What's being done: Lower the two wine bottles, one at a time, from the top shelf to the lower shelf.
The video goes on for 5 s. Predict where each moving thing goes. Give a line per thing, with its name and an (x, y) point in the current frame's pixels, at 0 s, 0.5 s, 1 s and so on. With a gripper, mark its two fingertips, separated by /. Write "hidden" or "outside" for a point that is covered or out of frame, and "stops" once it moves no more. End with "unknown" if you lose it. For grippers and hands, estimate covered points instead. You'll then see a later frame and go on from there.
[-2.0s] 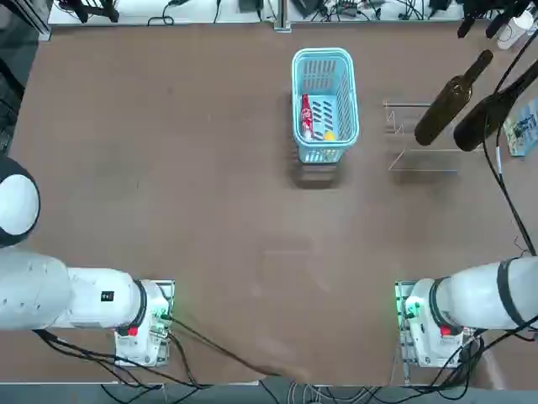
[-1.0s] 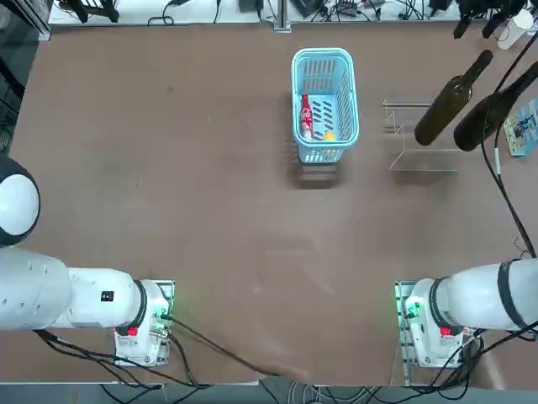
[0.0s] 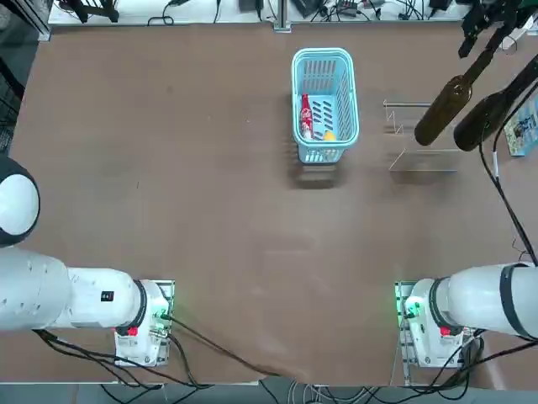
slim brown wine bottle: (448, 103) (448, 103) (448, 103) (448, 103) (448, 103) (448, 103) (448, 103) (448, 103) (448, 98) (449, 80) (450, 62)
right gripper: (462, 56)/(490, 54) (463, 63)/(489, 62) (463, 70)/(488, 69) (464, 73)/(487, 73) (467, 72)/(486, 73) (469, 70)/(486, 73) (469, 70)/(486, 71) (470, 69)/(486, 69) (470, 63)/(486, 63) (472, 45)/(486, 44) (473, 26)/(487, 24)

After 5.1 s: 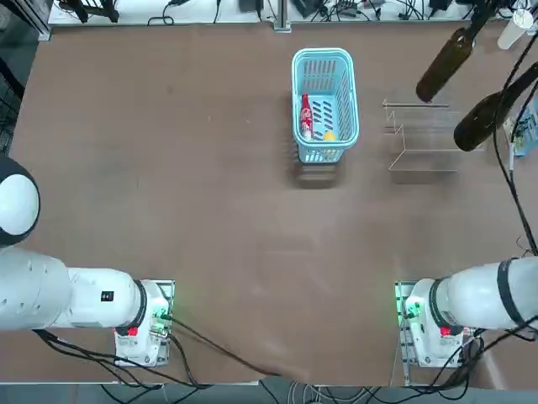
slim brown wine bottle: (450, 57) (441, 48) (431, 49) (425, 57) (423, 68) (421, 79) stops
right gripper: (473, 21)/(487, 19) (462, 12)/(475, 11) (449, 16)/(462, 14) (441, 24)/(454, 22) (438, 35)/(451, 33) (435, 45)/(447, 44) (434, 47)/(448, 44) (432, 39)/(449, 36) (438, 19)/(454, 26) (473, 25)/(497, 25) (504, 37)/(532, 32)

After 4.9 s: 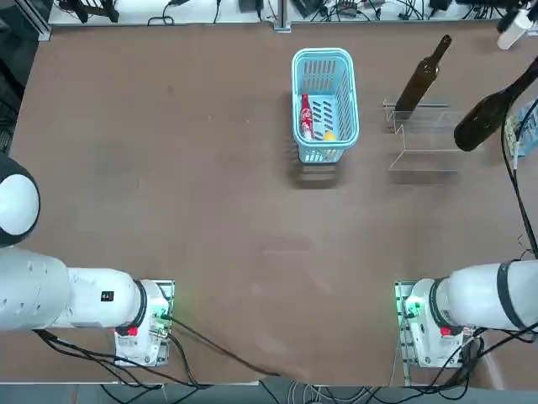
wide dark green wine bottle: (489, 114) (489, 114) (489, 114) (489, 114) (489, 114) (489, 114) (489, 114) (489, 114) (491, 85) (479, 61) (464, 55)
right gripper: (500, 30)/(530, 24) (517, 57)/(536, 56) (516, 65)/(536, 64) (516, 72)/(536, 73) (515, 79)/(536, 82) (517, 80)/(534, 82) (518, 79)/(534, 82) (519, 78)/(534, 81) (522, 47)/(536, 49) (507, 22)/(519, 23) (489, 17)/(502, 18)

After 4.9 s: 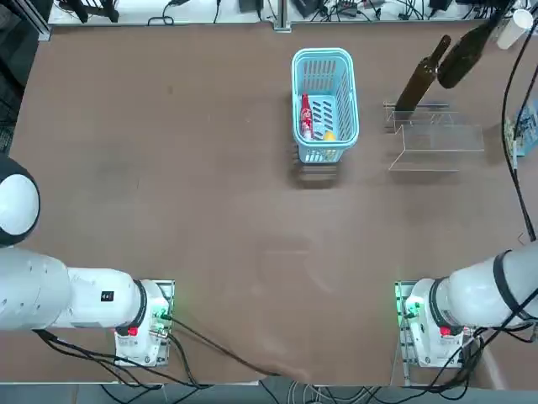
wide dark green wine bottle: (467, 52) (458, 61) (457, 76) (458, 81) (456, 84) stops
right gripper: (491, 15)/(504, 16) (483, 23)/(496, 23) (486, 35)/(498, 36) (486, 40)/(498, 41) (483, 44)/(495, 45) (482, 42)/(495, 44) (481, 41)/(495, 42) (481, 35)/(498, 35) (484, 19)/(508, 15) (478, 14)/(506, 12) (471, 16)/(500, 15)

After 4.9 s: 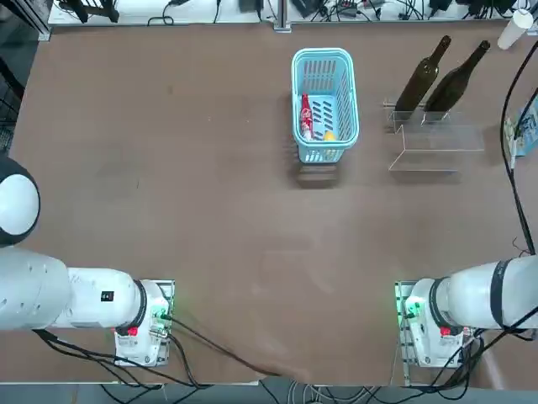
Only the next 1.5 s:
right gripper: (472, 14)/(501, 13) (467, 22)/(498, 21) (464, 22)/(494, 20) (461, 22)/(491, 19)

